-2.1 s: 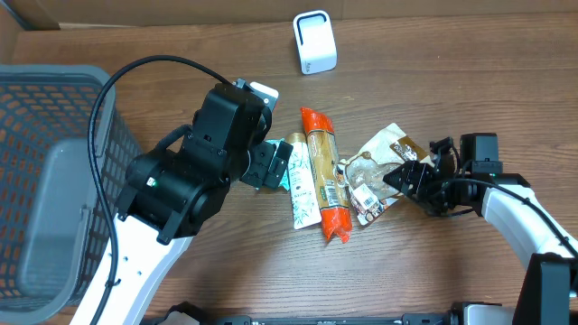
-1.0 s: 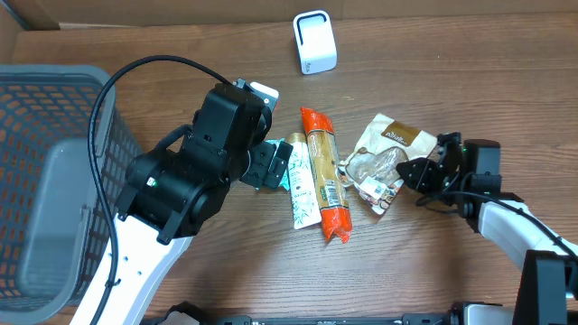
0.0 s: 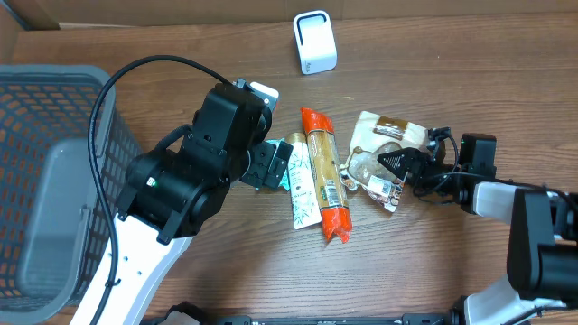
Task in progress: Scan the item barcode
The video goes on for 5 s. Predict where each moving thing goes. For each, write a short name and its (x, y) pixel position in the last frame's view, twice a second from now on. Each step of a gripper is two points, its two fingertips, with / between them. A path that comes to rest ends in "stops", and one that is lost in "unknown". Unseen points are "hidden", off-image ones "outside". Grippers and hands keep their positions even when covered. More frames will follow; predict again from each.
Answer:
cream and brown snack pouch: (381, 158) (370, 155) (369, 159) (382, 169) (390, 175) (380, 179) (374, 179) (369, 179) (367, 177) (371, 159) (373, 128)
robot's right gripper: (378, 161)/(393, 170) (378, 161)/(382, 164) (381, 168)/(381, 168) (404, 164)/(404, 164) (404, 179)/(404, 179) (396, 183)/(396, 183) (362, 183)/(363, 183) (350, 189)/(375, 184) (353, 184)/(366, 181) (366, 159)/(369, 160) (382, 124)/(383, 125)

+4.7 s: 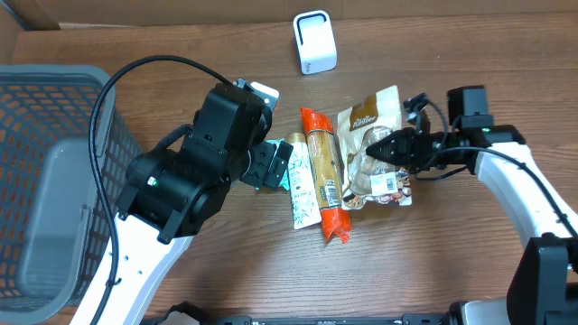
cream and brown snack pouch: (374, 151) (373, 117) (365, 104) (357, 105) (355, 94) (348, 84) (331, 77) (329, 32) (318, 7) (312, 5) (293, 9)
robot's left gripper: (227, 128)/(280, 149) (226, 128)/(280, 149) (227, 128)/(280, 149) (225, 134)/(278, 154) (156, 144)/(212, 141) (171, 159)/(218, 154) (167, 162)/(214, 157) stops
robot's right gripper: (370, 151)/(373, 152) (376, 118)/(377, 118) (365, 104)/(366, 105) (353, 109)/(355, 109) (354, 105)/(355, 105) (348, 82)/(349, 83) (327, 82)/(329, 82) (328, 16)/(333, 15) (323, 5)/(326, 3) (317, 2)/(320, 0) (290, 13)/(291, 10)

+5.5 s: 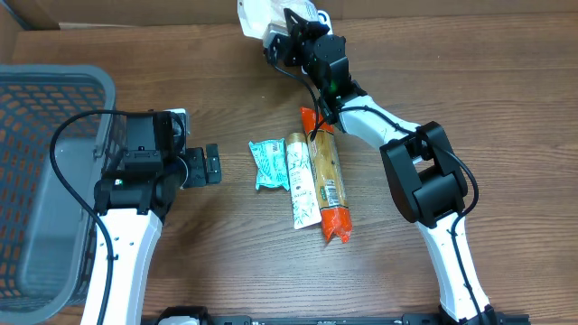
cream and brown snack pouch: (274, 13) (269, 9) (327, 28) (451, 70) (471, 128) (471, 138) stops
robot's right gripper: (285, 14)/(287, 11) (280, 18)/(282, 15) (319, 18)/(322, 16) (467, 68)/(469, 70) (476, 121)/(490, 144) (489, 103)/(511, 136) (462, 74)/(494, 97) (333, 129)/(368, 126) (315, 161)/(344, 157) (318, 172)/(333, 170) (327, 171)/(328, 171)

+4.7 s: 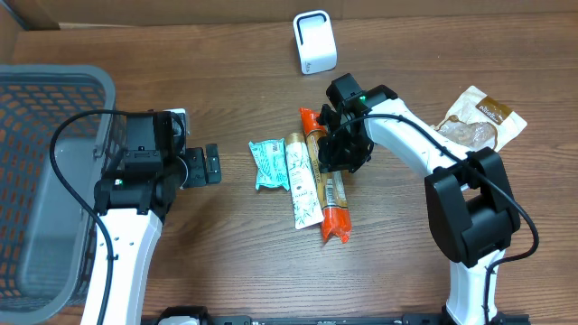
orange-ended spaghetti pack: (326, 174) (331, 172) (362, 163) (361, 163) (360, 163) (358, 164) (364, 165) (362, 166) (358, 167) (358, 167) (354, 169)
robot's right gripper: (321, 172)/(330, 170) (336, 161)/(336, 161) (350, 157)/(367, 151) (346, 148)/(381, 142) (361, 150)/(389, 151) (358, 161)/(366, 161) (364, 162)/(365, 162) (362, 151)/(368, 148) (333, 172)/(371, 151) (354, 153)/(389, 147) (338, 168)/(363, 161)

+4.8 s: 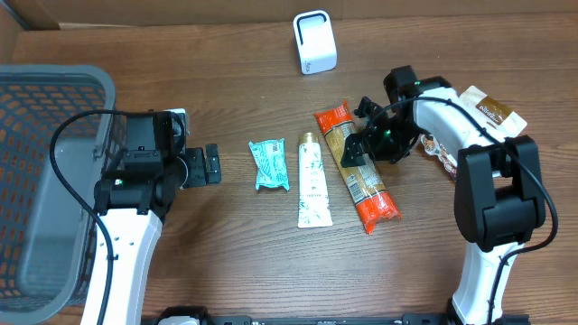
orange-ended spaghetti pack: (358, 167) (349, 172) (345, 183) (340, 128) (338, 82) (332, 48) (319, 24) (309, 10) (297, 12) (300, 13) (298, 23)
robot's right gripper: (341, 167)/(371, 161) (343, 172)/(354, 169) (341, 183)/(344, 183) (339, 127)/(341, 127) (338, 56)/(340, 57) (331, 60)/(336, 60) (310, 13)/(314, 8) outside (298, 12)/(299, 8) (304, 14)/(305, 10) (300, 24)/(301, 20)

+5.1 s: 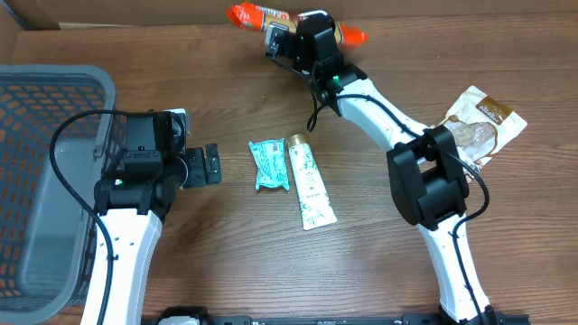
cream and brown snack pouch: (472, 135) (472, 135) (472, 135) (476, 135) (492, 140) stops
orange-ended spaghetti pack: (297, 25) (370, 35) (456, 57) (447, 99) (452, 111) stops
white tube with gold cap: (311, 183) (311, 183) (311, 183) (311, 183) (311, 183) (311, 183) (310, 184) (307, 185) (296, 184) (300, 182) (318, 178)
robot's right gripper: (302, 30)/(303, 26) (363, 20)/(368, 17) (452, 65)/(456, 68) (448, 99)/(451, 102) (460, 109)/(486, 132) (412, 89)/(446, 101) (316, 160)/(343, 156) (296, 177)/(314, 176) (303, 179)/(303, 179) (290, 176)/(309, 180) (280, 181)/(286, 182)

